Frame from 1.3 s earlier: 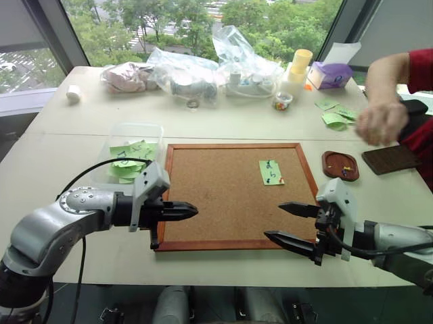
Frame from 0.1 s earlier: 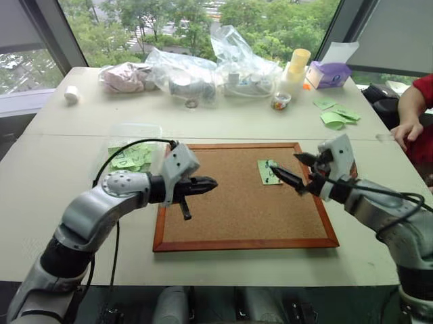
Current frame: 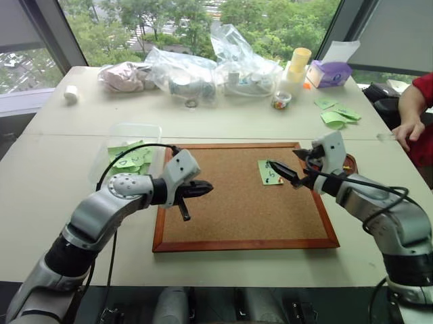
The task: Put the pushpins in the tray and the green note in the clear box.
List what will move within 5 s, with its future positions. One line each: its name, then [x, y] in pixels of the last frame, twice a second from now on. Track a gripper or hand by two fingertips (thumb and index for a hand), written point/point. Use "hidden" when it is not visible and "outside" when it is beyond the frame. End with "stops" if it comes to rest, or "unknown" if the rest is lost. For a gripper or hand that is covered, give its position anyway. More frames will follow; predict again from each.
green pushpin: [268, 167] [267, 166] [267, 166] [266, 164] [266, 156] [293, 144] [324, 153] [331, 164] [330, 165] hidden hidden
left gripper: [213, 188]/[212, 186] [211, 192]/[209, 189] [208, 195]/[207, 192] stops
right gripper: [268, 161]/[292, 151] [266, 161]/[284, 154] [264, 161]/[276, 157] [263, 159]/[269, 158] [264, 153]/[267, 152] [291, 141]/[294, 141] [322, 152]/[324, 151] [328, 161]/[337, 158] [334, 151]/[344, 147] [303, 160]/[320, 151] [273, 175]/[294, 163]
human hand: [413, 140]/[409, 151] [403, 133]/[403, 145] [392, 126]/[397, 140] [383, 121]/[392, 136] [382, 121]/[392, 136] [384, 121]/[394, 137] [385, 122]/[395, 138] stops

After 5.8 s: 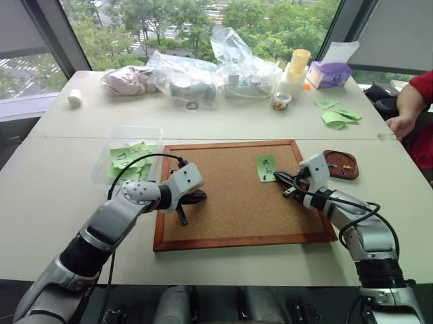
green paper note: [267, 168] [265, 168] [265, 168] [265, 168] [265, 168] [266, 168] [266, 168] [266, 168] [270, 161] [277, 150] [267, 144]
red pushpin: [276, 176] [301, 162] [329, 157] [328, 160] [326, 161] [327, 161] [327, 161] [327, 161] hidden hidden hidden
blue pushpin: [264, 178] [262, 178] [262, 178] [262, 178] [262, 178] [262, 178] [262, 178] [263, 177] [268, 170] [274, 159] [266, 155]
left gripper: [206, 196]/[205, 194] [205, 197]/[204, 194] [205, 197]/[204, 194] [205, 197]/[204, 194] [205, 197]/[204, 194] [206, 197]/[204, 194] [206, 197]/[204, 194] [206, 197]/[204, 194] [205, 193]/[204, 190] [204, 186]/[203, 183] [234, 145]/[226, 140]
right gripper: [273, 175]/[276, 172] [299, 161]/[301, 159] [327, 157]/[330, 154] [329, 158]/[334, 155] [322, 155]/[331, 150] [256, 182]/[276, 167] [255, 180]/[266, 172] [260, 178]/[264, 174] [265, 170]/[268, 167] [271, 159]/[274, 156] [263, 155]/[266, 152]

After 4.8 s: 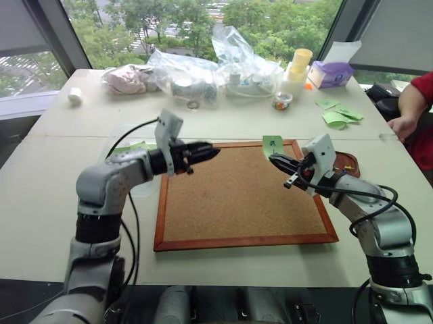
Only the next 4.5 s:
green paper note: [273, 148] [258, 138] [254, 142] [247, 153] [245, 164] [241, 169] [239, 173] [165, 123] [132, 156] [127, 171]
blue pushpin: [271, 158] [257, 151] [255, 151] [272, 135] [322, 149] [335, 161] [335, 164] [334, 165] hidden hidden
left gripper: [221, 150]/[212, 144] [253, 137]/[246, 134] [264, 140]/[262, 138] [255, 149]/[252, 146] [256, 160]/[252, 156] [253, 166]/[249, 161] [250, 170]/[247, 165] [172, 122]/[168, 120] [136, 146]/[116, 145] [115, 149]/[88, 149]
right gripper: [269, 158]/[271, 155] [254, 151]/[257, 148] [252, 151]/[255, 148] [269, 135]/[272, 132] [320, 149]/[322, 146] [333, 161]/[336, 158] [329, 157]/[336, 153] [292, 133]/[313, 119] [244, 161]/[259, 138] [241, 163]/[254, 139]

